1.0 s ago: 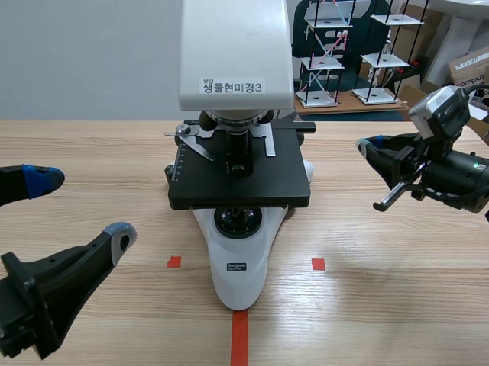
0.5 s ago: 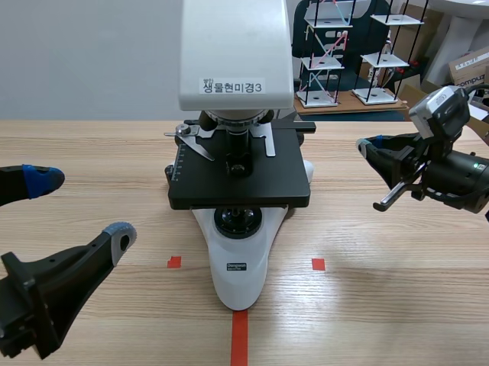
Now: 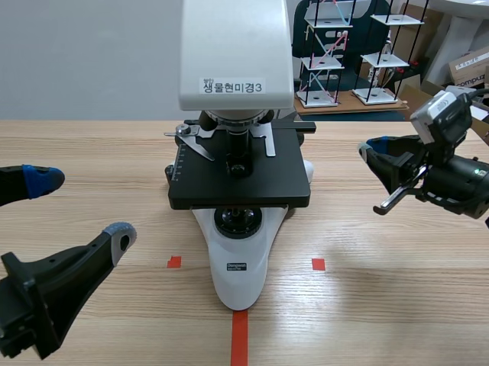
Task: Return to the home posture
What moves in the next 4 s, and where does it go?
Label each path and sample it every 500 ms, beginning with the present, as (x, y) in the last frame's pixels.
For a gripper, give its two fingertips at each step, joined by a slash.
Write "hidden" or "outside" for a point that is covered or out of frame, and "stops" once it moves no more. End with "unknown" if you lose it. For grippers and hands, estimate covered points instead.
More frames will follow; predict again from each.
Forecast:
robot's right gripper: (370, 144)/(376, 139) (401, 197)/(453, 174) (381, 234)/(444, 189) (405, 230)/(472, 180) (400, 240)/(461, 187) (400, 240)/(461, 187) (397, 247)/(457, 191) stops

